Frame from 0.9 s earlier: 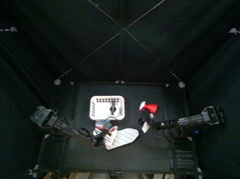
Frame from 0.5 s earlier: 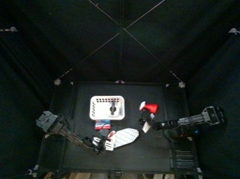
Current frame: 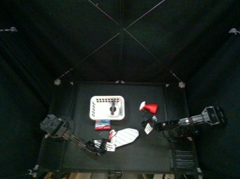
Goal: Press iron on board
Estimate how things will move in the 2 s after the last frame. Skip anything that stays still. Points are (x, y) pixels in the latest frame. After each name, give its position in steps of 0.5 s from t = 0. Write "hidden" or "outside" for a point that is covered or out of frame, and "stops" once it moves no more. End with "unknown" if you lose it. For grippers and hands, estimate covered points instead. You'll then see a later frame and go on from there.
red and white toy iron: (111, 137) (111, 138) (115, 137) (119, 136) (121, 135)
robot's left gripper: (109, 141) (108, 143) (111, 144) (116, 140) (124, 137)
robot's right gripper: (142, 125) (142, 130) (141, 132) stops

